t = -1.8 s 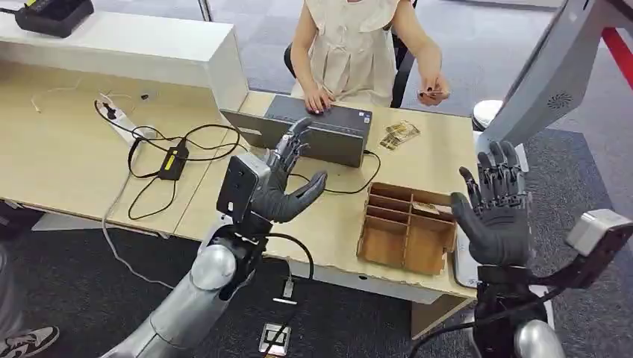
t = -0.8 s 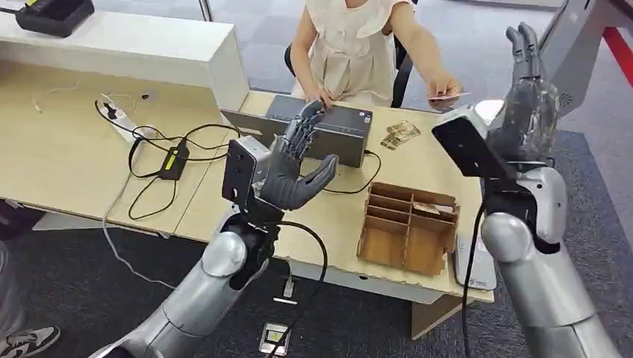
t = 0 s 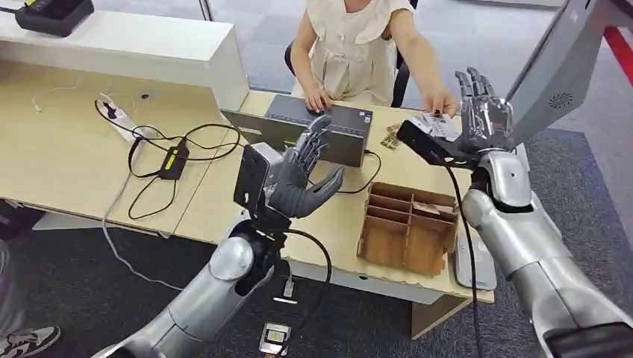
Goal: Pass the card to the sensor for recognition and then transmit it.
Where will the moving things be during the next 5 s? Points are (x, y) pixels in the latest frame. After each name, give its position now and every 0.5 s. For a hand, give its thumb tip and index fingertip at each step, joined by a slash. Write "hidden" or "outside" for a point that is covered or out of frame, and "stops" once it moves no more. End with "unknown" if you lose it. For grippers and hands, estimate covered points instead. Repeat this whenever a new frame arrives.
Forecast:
white printed card: (436, 127) (443, 119) (449, 127) (491, 135) (541, 188) (505, 213) (493, 233) (498, 247) (503, 260) (508, 231) (513, 203)
left robot hand: (341, 170)/(328, 118) (341, 170)/(326, 120) (343, 173)/(329, 122) (325, 181)/(308, 133) (315, 188)/(299, 141) (318, 188)/(303, 140) (319, 191)/(305, 143) (318, 195)/(304, 149) (316, 200)/(303, 154) stops
right robot hand: (445, 141)/(459, 73) (441, 117)/(453, 103) (442, 123)/(455, 105) (479, 133)/(492, 120) (529, 188)/(540, 175) (494, 212)/(504, 199) (483, 232)/(494, 220) (488, 246)/(499, 234) (494, 259)/(504, 248) (498, 230)/(509, 219) (503, 202)/(513, 190)
human hand on the right: (436, 113)/(443, 118) (431, 118)/(437, 127) (435, 124)/(442, 127) (445, 120)/(452, 126) stops

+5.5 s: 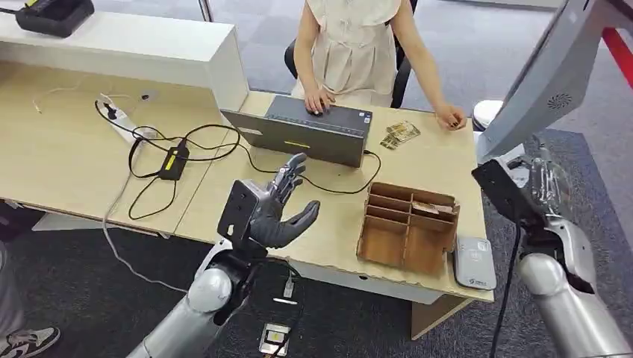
white printed card: (517, 174) (495, 135) (473, 96) (457, 109) (439, 115) (420, 118) (407, 125) (401, 131) (396, 134) stops
left robot hand: (318, 203)/(305, 155) (333, 201)/(322, 152) (349, 200)/(340, 149) (351, 199)/(342, 149) (344, 200)/(334, 151) (332, 201)/(320, 155) (317, 202)/(304, 157) (311, 196)/(297, 151) (313, 192)/(298, 146) (319, 192)/(305, 146) (327, 195)/(315, 147)
right robot hand: (507, 173)/(517, 160) (485, 133)/(496, 118) (462, 94)/(475, 75) (448, 108)/(461, 91) (435, 125)/(457, 104) (422, 145)/(461, 113) (421, 194)/(462, 148) (425, 227)/(462, 169) (421, 233)/(453, 174) (418, 232)/(447, 176) (417, 229)/(446, 173)
human hand on the right: (444, 124)/(452, 129) (445, 107)/(454, 111) (445, 91)/(457, 93) (436, 105)/(446, 108) (428, 110)/(434, 116) (420, 110)/(422, 119) (402, 112)/(412, 126) (392, 121)/(406, 134) (389, 129)/(401, 140) (386, 131)/(398, 143) (386, 133)/(396, 145)

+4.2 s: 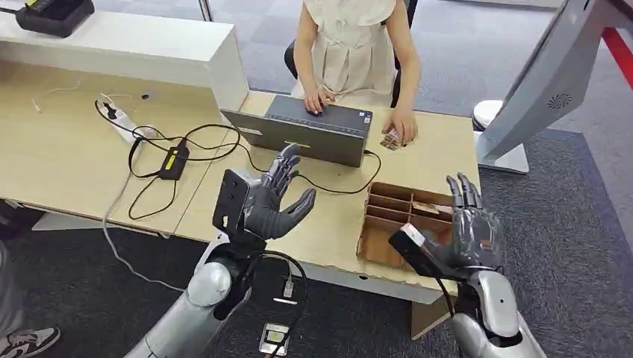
white printed card: (395, 136) (395, 137) (396, 138) (407, 134) (414, 122) (412, 122) (411, 123) (411, 123) (410, 126) (408, 130) (405, 135)
gold patterned card: (395, 137) (395, 138) (395, 139) (407, 135) (414, 122) (412, 122) (411, 123) (411, 123) (410, 126) (408, 131) (405, 136)
gold patterned card: (394, 139) (394, 139) (394, 139) (406, 135) (414, 122) (412, 122) (411, 123) (411, 123) (410, 126) (408, 131) (405, 136)
tan printed card: (426, 208) (426, 208) (426, 208) (426, 208) (426, 208) (426, 208) (426, 208) (426, 208) (444, 183) (466, 152) (489, 122)
left robot hand: (314, 191)/(299, 145) (322, 194)/(309, 146) (331, 196)/(318, 147) (335, 198)/(324, 149) (341, 200)/(330, 150) (345, 202)/(335, 153) (347, 204)/(336, 155) (347, 205)/(336, 156) (354, 207)/(344, 157) (362, 209)/(354, 158) (370, 212)/(364, 159)
right robot hand: (418, 234)/(448, 177) (417, 231)/(447, 175) (417, 228)/(445, 173) (416, 229)/(444, 177) (418, 226)/(445, 176) (418, 224)/(444, 176) (422, 219)/(440, 194) (424, 217)/(437, 200) (440, 193)/(452, 177) (459, 163)/(472, 147) (479, 133)/(492, 118)
human hand on the right: (386, 131)/(399, 142) (386, 132)/(397, 144) (386, 133)/(396, 146) (398, 131)/(407, 143) (408, 119)/(416, 126) (404, 120)/(413, 130) (403, 121)/(412, 133) (403, 122)/(411, 133) (404, 118)/(415, 132) (406, 113)/(420, 130) (408, 109)/(424, 129)

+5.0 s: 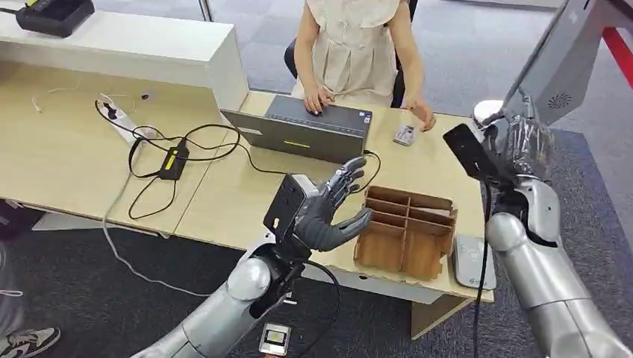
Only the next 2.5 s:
tan printed card: (489, 122) hidden hidden hidden (425, 107) (416, 120)
right robot hand: (479, 133)/(492, 118) (461, 110)/(476, 94) (444, 93)/(460, 73) (431, 102)/(448, 65) (424, 96)/(449, 44) (427, 79)/(463, 20)
human hand on the right: (408, 109)/(424, 129) (422, 95)/(435, 106) (432, 85)/(443, 90) (429, 91)/(436, 97) (422, 102)/(427, 110) (415, 114)/(420, 122)

